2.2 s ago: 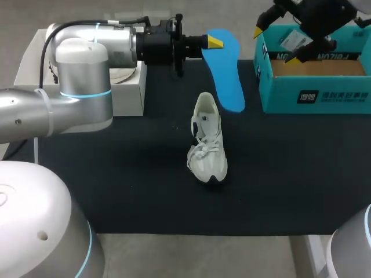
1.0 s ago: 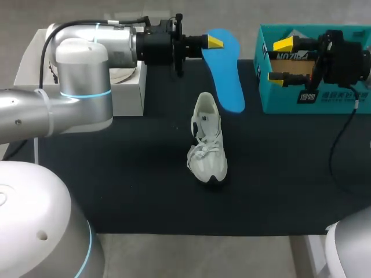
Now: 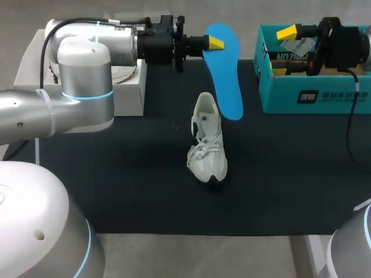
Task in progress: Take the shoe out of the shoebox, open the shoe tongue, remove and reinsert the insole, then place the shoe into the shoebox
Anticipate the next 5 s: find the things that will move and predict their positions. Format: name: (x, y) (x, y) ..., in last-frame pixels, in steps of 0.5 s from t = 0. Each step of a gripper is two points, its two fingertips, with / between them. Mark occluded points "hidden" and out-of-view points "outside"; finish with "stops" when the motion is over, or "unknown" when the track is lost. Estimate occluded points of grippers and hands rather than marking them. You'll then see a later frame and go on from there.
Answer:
blue and black insole: (225, 70) (225, 61) (224, 55) (223, 45) (223, 46) (224, 48) (224, 45) (226, 46) (231, 47) (239, 46) (247, 44)
robot's left gripper: (223, 48)/(223, 47) (225, 41)/(225, 40) (224, 44)/(224, 44) (222, 40)/(222, 40) (220, 43)/(220, 44) (221, 50)/(221, 51) (224, 49)/(224, 50) (224, 52)/(224, 53) (232, 52)/(232, 53) (242, 54)/(242, 55) (249, 50)/(249, 51)
robot's right gripper: (277, 38)/(271, 65) (277, 38)/(271, 64) (277, 38)/(271, 64) (277, 38)/(271, 64) (277, 38)/(271, 64) (277, 38)/(270, 64) (277, 37)/(270, 64) (277, 37)/(270, 64) (267, 36)/(263, 63) (257, 42)/(256, 53) (252, 47)/(251, 55)

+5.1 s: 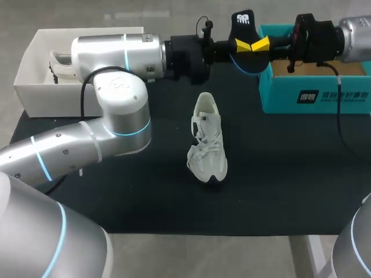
blue and black insole: (248, 44) (250, 40) (254, 30) (257, 15) (252, 8) (249, 4) (241, 10) (221, 34) (217, 35) (215, 39) (211, 49)
robot's left gripper: (250, 50)/(249, 51) (248, 44)/(246, 56) (213, 45)/(207, 71) (163, 54)/(154, 76) (130, 47)/(118, 70) (127, 45)/(114, 68) stops
robot's right gripper: (252, 49)/(252, 53) (252, 49)/(252, 51) (260, 36)/(260, 37) (260, 27)/(261, 28) (252, 12)/(252, 13) (250, 9)/(250, 10) (242, 21)/(243, 22) (223, 51)/(223, 51) (220, 51)/(220, 51) (220, 52)/(221, 52) (212, 70)/(212, 70)

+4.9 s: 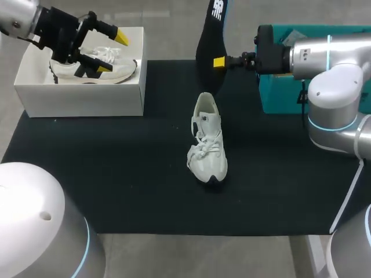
blue and black insole: (212, 45) (208, 62) (208, 61) (207, 68) (208, 75) (207, 88) (206, 96) (207, 93) (207, 93) (207, 98) (207, 99)
robot's right gripper: (214, 64)/(214, 65) (209, 80)/(209, 81) (209, 81)/(210, 81) (207, 87)/(208, 87) (210, 94)/(210, 94) (208, 107)/(208, 107) (206, 117)/(206, 117) (208, 113)/(209, 113) (209, 113)/(210, 113) (209, 119)/(210, 119) (207, 103)/(213, 101)

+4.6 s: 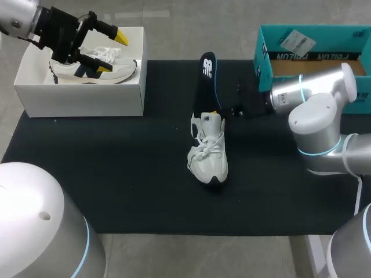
blue and black insole: (207, 99) (207, 99) (203, 105) (206, 115) (206, 116) (207, 121) (206, 131) (206, 134) (206, 138) (206, 142) (206, 142)
robot's right gripper: (209, 118)/(211, 117) (209, 101)/(213, 99) (207, 108)/(208, 108) (209, 121)/(210, 121) (211, 104)/(216, 103) (211, 107)/(211, 107) (209, 118)/(211, 118) (208, 101)/(209, 100) (206, 111)/(206, 111) (207, 120)/(207, 120) (201, 112)/(208, 111)

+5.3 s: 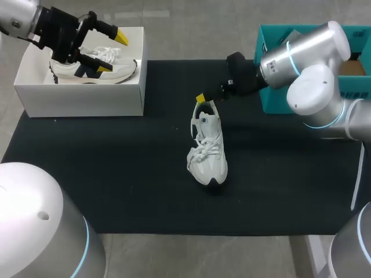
robot's right gripper: (198, 102)/(211, 101) (199, 99)/(217, 100) (198, 100)/(218, 100) (207, 106)/(217, 107) (210, 106)/(211, 106) (204, 110)/(204, 110) (203, 120)/(203, 120) (203, 126)/(203, 126) (201, 124)/(201, 124) (206, 127)/(206, 127) (207, 119)/(207, 119)

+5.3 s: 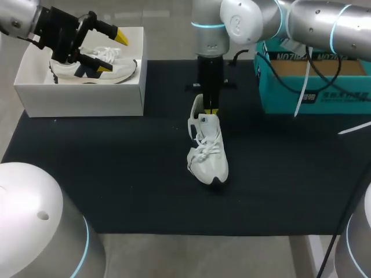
robot's right gripper: (210, 118)/(210, 118) (204, 123)/(212, 123) (192, 125)/(218, 123) (188, 124)/(216, 122) (187, 126)/(214, 123) (187, 128)/(215, 126) (187, 134)/(216, 132) (196, 133)/(210, 133) (209, 134)/(209, 134) (215, 133)/(215, 133) (209, 130)/(209, 130)

